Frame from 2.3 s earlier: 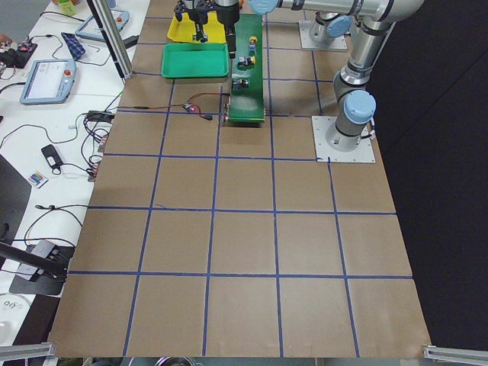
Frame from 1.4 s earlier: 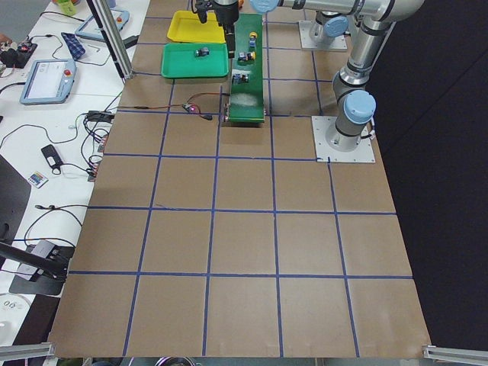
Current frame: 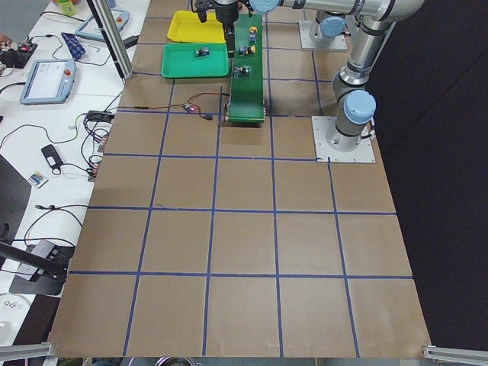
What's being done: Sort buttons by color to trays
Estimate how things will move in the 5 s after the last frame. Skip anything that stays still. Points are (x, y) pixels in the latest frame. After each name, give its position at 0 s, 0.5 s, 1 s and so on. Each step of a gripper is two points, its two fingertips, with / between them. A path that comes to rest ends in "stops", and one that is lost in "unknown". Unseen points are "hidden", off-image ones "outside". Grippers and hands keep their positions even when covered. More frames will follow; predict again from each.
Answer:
yellow push button: (252, 34) (252, 32) (252, 30) (250, 26) (247, 21) (243, 16) (227, 20) (211, 25) stops
yellow push button: (247, 50) (247, 48) (247, 45) (247, 43) (247, 41) (247, 40) (247, 38) (247, 36) (247, 34) stops
green push button: (241, 71) (241, 69) (241, 66) (241, 64) (241, 62) (241, 60) (241, 58) (242, 55) (242, 53) (242, 51) (242, 49)
robot's right gripper: (250, 19)/(237, 14) (259, 19)/(243, 18) (260, 23)/(244, 23) (263, 32)/(247, 30) (258, 31)/(250, 30) (243, 23)/(238, 22) (214, 20)/(208, 19) (217, 21)/(206, 19) (231, 18)/(217, 13) (245, 26)/(236, 17) (254, 32)/(248, 24)

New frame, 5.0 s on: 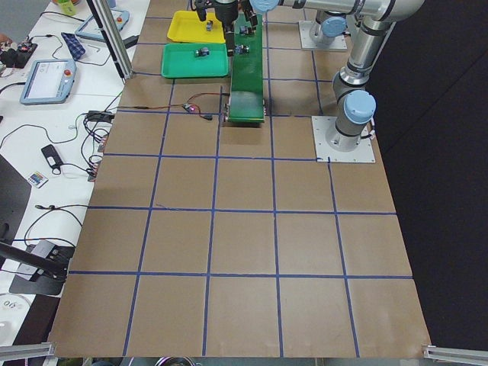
yellow push button: (247, 30) (248, 29) (230, 26) (211, 23) (209, 28) stops
green push button: (242, 50) (242, 47) (242, 45) (242, 43) (242, 41) (242, 38) (239, 36) (232, 33) (222, 35) (211, 46) (212, 51)
robot's right gripper: (253, 32)/(248, 23) (255, 35)/(252, 29) (246, 28)/(243, 24) (220, 27)/(217, 23) (221, 27)/(214, 19) (240, 30)/(234, 21) (251, 44)/(246, 35) (246, 42)/(243, 38) (223, 40)/(220, 35) (215, 47)/(211, 42) (218, 35)/(210, 27)

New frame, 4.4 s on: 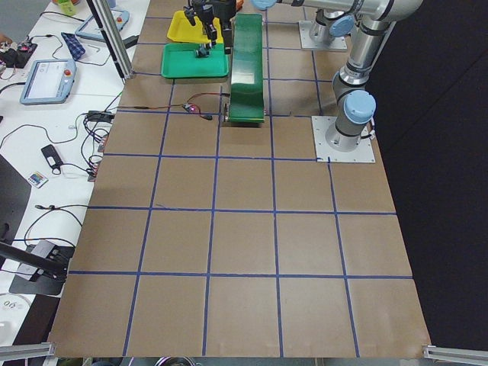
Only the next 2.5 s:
green push button: (210, 45) (212, 50) (213, 55) stops
robot's right gripper: (214, 46)/(211, 42) (217, 40)/(209, 31) (230, 9)/(221, 1) outside outside outside

